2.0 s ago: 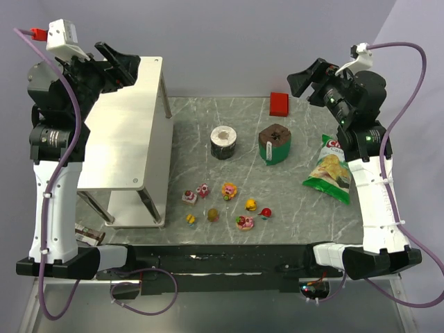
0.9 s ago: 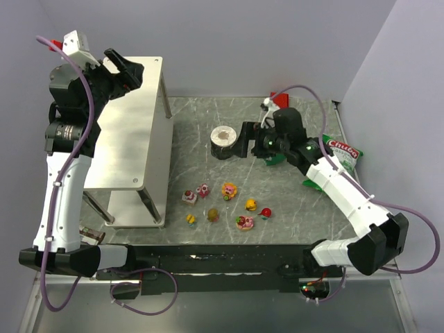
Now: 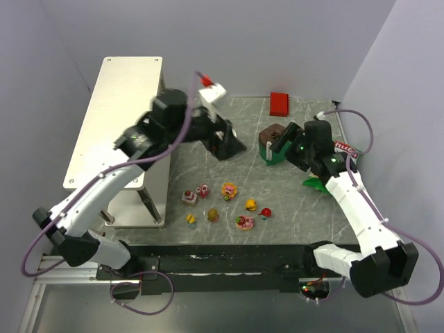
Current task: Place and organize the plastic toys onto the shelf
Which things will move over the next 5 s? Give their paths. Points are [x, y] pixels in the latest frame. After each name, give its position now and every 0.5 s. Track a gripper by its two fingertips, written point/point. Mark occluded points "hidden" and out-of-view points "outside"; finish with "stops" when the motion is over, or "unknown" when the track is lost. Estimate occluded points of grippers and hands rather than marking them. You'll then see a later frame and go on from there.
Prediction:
robot's left gripper: [231, 129]/[246, 148] [238, 177]/[252, 194] [225, 188]/[237, 203] [207, 175]/[220, 187] [198, 174]/[211, 183] [201, 170]/[214, 178] [206, 159]/[221, 168] [207, 152]/[223, 162] [206, 149]/[222, 160] [202, 145]/[219, 155] [188, 122]/[209, 133]
robot's right gripper: [271, 147]/[289, 158] [281, 154]/[297, 168] [281, 161]/[296, 175] [279, 161]/[294, 175] [272, 161]/[286, 174] [233, 182]/[249, 185] [226, 186]/[239, 184] [224, 188]/[238, 184] [231, 190]/[240, 188] [229, 193]/[229, 193] [214, 198]/[214, 198]

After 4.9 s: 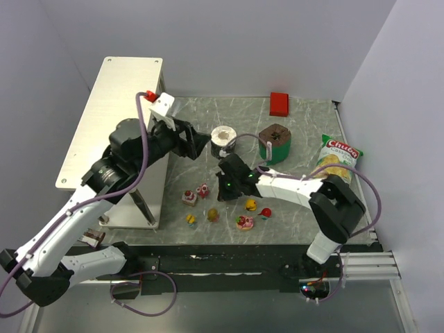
robot's left gripper: [190, 124]/[210, 136] [187, 120]/[208, 132] [187, 122]/[208, 133] [187, 121]/[209, 132] [187, 121]/[209, 133] [188, 121]/[211, 134] [189, 120]/[212, 134] [188, 120]/[212, 134] [173, 122]/[198, 133] [134, 121]/[162, 129] [120, 125]/[149, 132]
robot's right gripper: [219, 199]/[219, 199] [218, 196]/[218, 196] [227, 200]/[227, 200] [231, 206]/[237, 204] [222, 195]/[241, 189] [223, 194]/[241, 189] [223, 192]/[239, 188] [224, 193]/[237, 190] [222, 190]/[235, 187] [171, 182]/[184, 176] [153, 198]/[164, 189]

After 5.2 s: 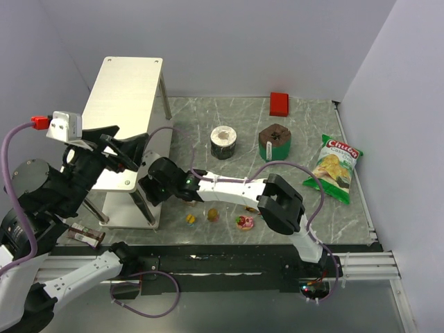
robot's left gripper: [119, 126]/[148, 132] [117, 128]/[147, 133] [116, 130]/[146, 135] [116, 131]/[146, 137] [117, 132]/[147, 137] [118, 133]/[148, 138] [119, 133]/[148, 138] [119, 133]/[148, 138] [119, 133]/[148, 138] [119, 133]/[148, 138] [134, 132]/[162, 136]
robot's right gripper: [148, 198]/[159, 189] [140, 203]/[148, 193] [136, 206]/[143, 195] [135, 207]/[145, 192] [134, 206]/[146, 189] [133, 206]/[147, 190] [136, 204]/[150, 189] [137, 200]/[152, 187] [136, 198]/[151, 186] [142, 184]/[157, 174] [175, 182]/[192, 175]

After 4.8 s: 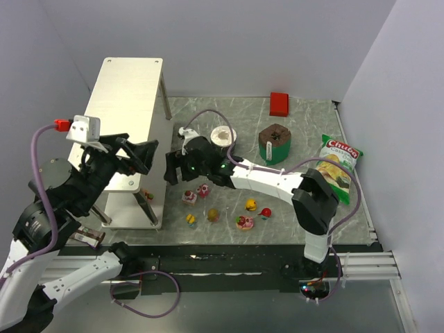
pink strawberry cake slice toy: [189, 197] [189, 197] [189, 197] [189, 197] [184, 195] [184, 189] [171, 178] [166, 178] [164, 180] stops
robot's left gripper: [129, 134]/[158, 139] [145, 127]/[173, 129] [144, 125]/[171, 128] [143, 123]/[172, 128] [140, 123]/[169, 128] [133, 122]/[163, 126] [118, 121]/[150, 121] [110, 120]/[143, 119] stops
robot's right gripper: [165, 177]/[183, 170] [185, 189]/[199, 181] [184, 194]/[193, 186] [184, 198]/[191, 192] [182, 192]/[185, 189] [183, 185]/[187, 182] [169, 171]/[174, 169] [164, 178]/[168, 175] [161, 177]/[165, 174] [157, 176]/[163, 171] [151, 180]/[166, 167]

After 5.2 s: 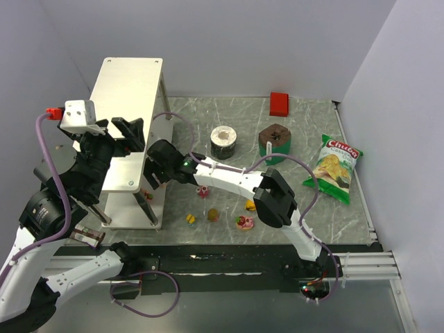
pink strawberry cake slice toy: [162, 178] [162, 178] [162, 178] [161, 178] [161, 178] [161, 178] [160, 177] [158, 176] [155, 174] stops
robot's right gripper: [151, 181]/[166, 168] [155, 183]/[171, 170] [173, 168]/[180, 166] [170, 171]/[174, 170] [170, 174]/[174, 173] [167, 179]/[171, 178] [166, 181]/[170, 180] [163, 181]/[167, 180] [158, 176]/[162, 175] stops

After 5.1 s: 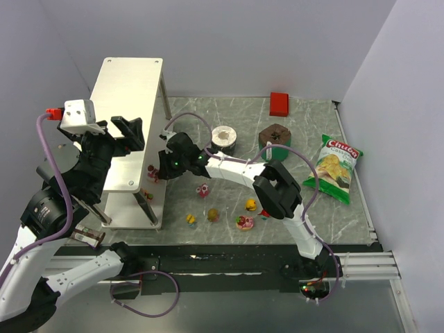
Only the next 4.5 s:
robot's left gripper: [107, 121]/[141, 118] [107, 121]/[141, 118] [108, 121]/[140, 118] [108, 121]/[140, 118] [125, 119]/[156, 120] [137, 119]/[167, 122] stops
robot's right gripper: [159, 177]/[162, 176] [160, 176]/[162, 175] [160, 175]/[163, 175] [169, 177]/[179, 174] [192, 171]/[210, 168] [199, 187]/[216, 185] [200, 194]/[212, 192] [199, 191]/[205, 187] [200, 195]/[203, 188] [198, 200]/[207, 182]

